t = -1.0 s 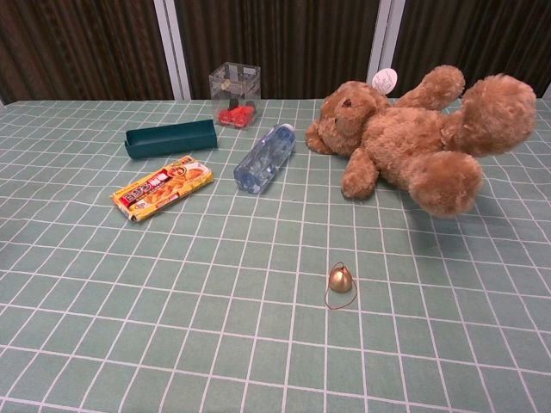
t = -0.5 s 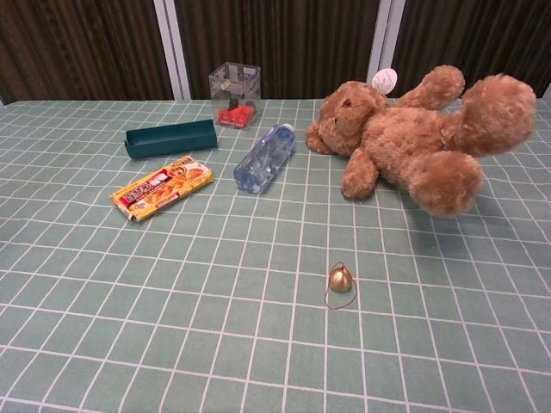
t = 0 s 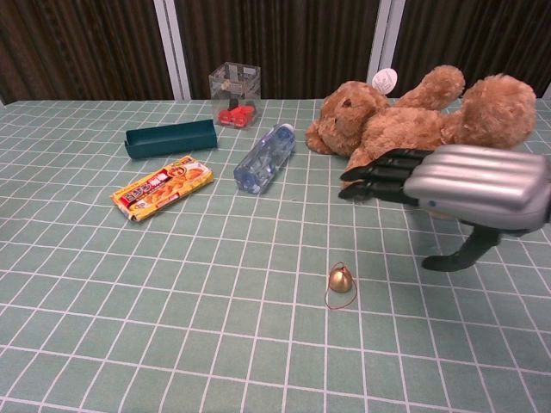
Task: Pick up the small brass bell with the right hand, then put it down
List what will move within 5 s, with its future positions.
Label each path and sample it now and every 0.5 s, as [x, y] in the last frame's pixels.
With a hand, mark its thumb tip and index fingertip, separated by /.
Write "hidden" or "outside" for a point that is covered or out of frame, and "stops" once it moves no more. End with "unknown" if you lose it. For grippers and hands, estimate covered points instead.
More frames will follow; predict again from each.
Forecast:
small brass bell with red cord: [340, 280] [340, 280] [340, 280] [340, 280] [335, 276] [321, 262] [346, 245] [339, 244] [340, 245] [332, 263] [336, 270]
silver robot hand with black fingers: [424, 263]/[341, 195] [379, 283]/[322, 247] [359, 278]/[333, 256] [343, 270]/[335, 262] [341, 268]/[339, 262] [325, 253]/[324, 247] [345, 236]/[345, 229] [342, 235]/[340, 228] [340, 242]/[339, 235] [341, 254]/[334, 246] [344, 260]/[325, 247]

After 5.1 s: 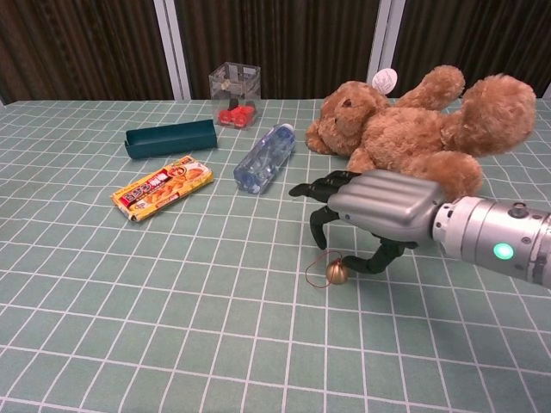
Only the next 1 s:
silver robot hand with black fingers: [344, 261]/[324, 247] [407, 215]/[348, 139] outside

